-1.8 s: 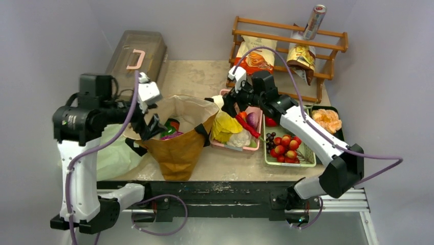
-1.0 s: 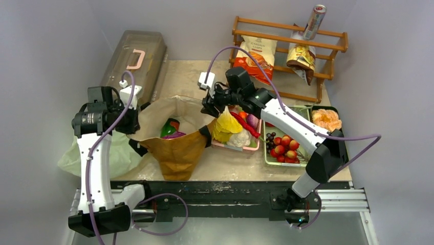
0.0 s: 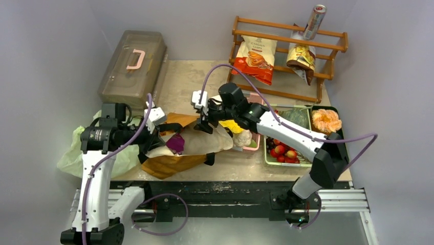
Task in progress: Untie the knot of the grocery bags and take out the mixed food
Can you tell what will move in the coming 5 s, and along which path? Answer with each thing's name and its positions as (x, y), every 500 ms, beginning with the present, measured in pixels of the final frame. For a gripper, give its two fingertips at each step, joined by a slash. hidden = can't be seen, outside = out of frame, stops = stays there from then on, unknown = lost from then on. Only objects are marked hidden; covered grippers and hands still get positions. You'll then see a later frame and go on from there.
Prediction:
brown canvas tote bag: (183, 144) (182, 137) (179, 134) (174, 143) stops
purple snack packet: (174, 144) (172, 142) hidden (167, 135) (167, 135) (167, 135) (167, 135) (167, 136) (167, 137) (169, 138) (176, 147)
robot's left gripper: (165, 143)/(165, 143) (167, 114)/(167, 114) (166, 99)/(166, 99) (168, 111)/(168, 111) stops
robot's right gripper: (194, 127)/(196, 114) (195, 115)/(195, 113) (170, 149)/(169, 145) (154, 155)/(151, 142) (169, 147)/(172, 128) (168, 148)/(169, 140) (164, 135)/(164, 134) (164, 151)/(167, 130) (165, 146)/(167, 134) (168, 137)/(168, 137) (170, 135)/(170, 135)

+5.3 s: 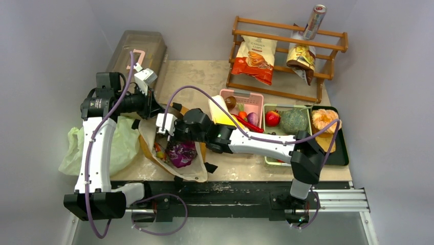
brown canvas tote bag: (174, 142) (174, 142) (173, 141) (175, 144) (176, 147) (176, 146) (182, 153) (186, 161) stops
purple snack packet: (181, 152) (181, 151) (180, 149) (178, 144) (179, 133) (188, 109) (199, 94) (202, 95) (202, 94) (202, 92) (206, 100)
robot's left gripper: (165, 111)/(166, 111) (166, 111)/(166, 111) (166, 111)/(166, 111) (165, 111)/(166, 111) (156, 99)/(169, 110) (153, 84)/(165, 100) (167, 98)/(173, 128) (194, 86)/(194, 111) (200, 89)/(198, 110) (194, 101)/(194, 103) (199, 101)/(199, 103)
robot's right gripper: (164, 131)/(164, 131) (172, 151)/(174, 130) (179, 149)/(181, 141) (179, 141)/(179, 141) (175, 129)/(175, 129) (195, 103)/(195, 103) (216, 82)/(216, 82) (209, 89)/(209, 89) (207, 90)/(207, 90) (219, 72)/(227, 66) (220, 94)/(224, 68)

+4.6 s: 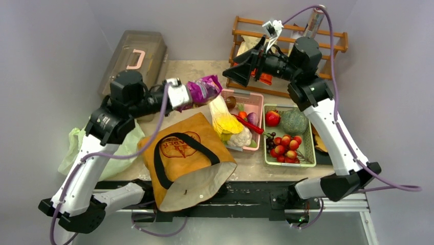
purple snack packet: (201, 91) (208, 103) (205, 106) (222, 102) (250, 96) (273, 101) (274, 101) (274, 97) (285, 93) (290, 92) (297, 90)
robot's left gripper: (191, 94)/(191, 97) (201, 103)/(202, 105) (202, 105)/(202, 107) (191, 71)/(200, 87) (206, 86)/(212, 107) (209, 89)/(214, 111) (208, 90)/(213, 112) (206, 92)/(210, 113) (206, 91)/(210, 113) (203, 93)/(207, 116) (201, 95)/(205, 117)
robot's right gripper: (223, 72)/(232, 60) (215, 110)/(216, 82) (216, 109)/(216, 105) (230, 104)/(231, 102) (258, 96)/(260, 96) (279, 99)/(280, 101) (279, 97)/(280, 98) (277, 96)/(277, 97) (291, 89)/(291, 90) (296, 89)/(295, 90) (305, 87)/(305, 88)

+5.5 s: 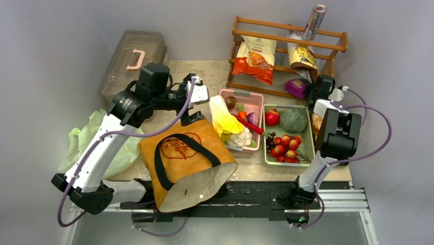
brown canvas tote bag: (186, 164) (186, 164) (186, 164) (186, 164) (186, 164) (186, 164) (186, 164) (188, 164) (190, 164) (191, 162) (191, 156)
robot's left gripper: (202, 95)/(205, 117) (202, 95)/(206, 116) (203, 94)/(207, 116) (203, 93)/(207, 115) (201, 94)/(205, 115) (201, 96)/(205, 118) (189, 127)/(188, 153) (186, 157)/(179, 183) (197, 156)/(193, 182) (198, 168)/(191, 192) (190, 137)/(190, 137)
robot's right gripper: (307, 85)/(307, 86) (308, 79)/(307, 87) (308, 85)/(307, 90) (305, 89)/(305, 89) (306, 86)/(305, 91) (307, 87)/(306, 92) (283, 78)/(290, 90) (263, 92)/(279, 93) (266, 113)/(283, 101) (265, 133)/(279, 117) (254, 137)/(262, 117)

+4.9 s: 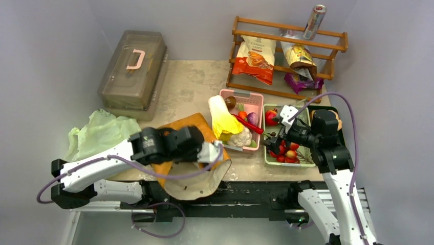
Fox's fruit candy packet: hidden hidden hidden hidden hidden hidden hidden hidden (183, 151) (200, 138) (234, 96)
robot's left gripper: (191, 150)/(191, 150) (187, 129)/(187, 129) (182, 123)/(182, 123) (183, 135)/(183, 135) (185, 134)/(185, 134) (183, 136)/(183, 136) (181, 138)/(181, 138) (179, 131)/(179, 131) stops
robot's right gripper: (260, 139)/(270, 120) (216, 148)/(216, 142) (189, 163)/(189, 163) (181, 159)/(181, 152) (173, 166)/(171, 148) (165, 165)/(162, 146) (162, 152)/(162, 152) (179, 154)/(179, 154) (186, 154)/(186, 154) (205, 147)/(205, 147) (243, 85)/(243, 85)

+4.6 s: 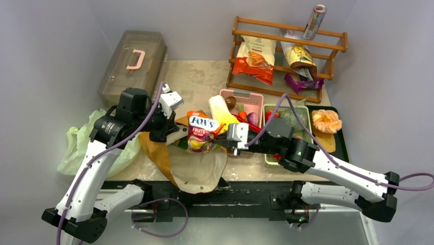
Fox's fruit candy packet: (204, 133) (246, 82) (261, 89) (268, 89) (270, 88) (269, 84) (269, 82) (269, 82) (269, 82) stops
robot's right gripper: (208, 138)/(208, 138) (251, 84)/(251, 84) (268, 91)/(268, 91) (273, 92)/(273, 92) (272, 88)/(272, 88) (268, 85)/(268, 85) (269, 82)/(270, 82) (269, 81)/(271, 82) (266, 84)/(273, 89) (267, 87)/(273, 91) (259, 96)/(265, 98)

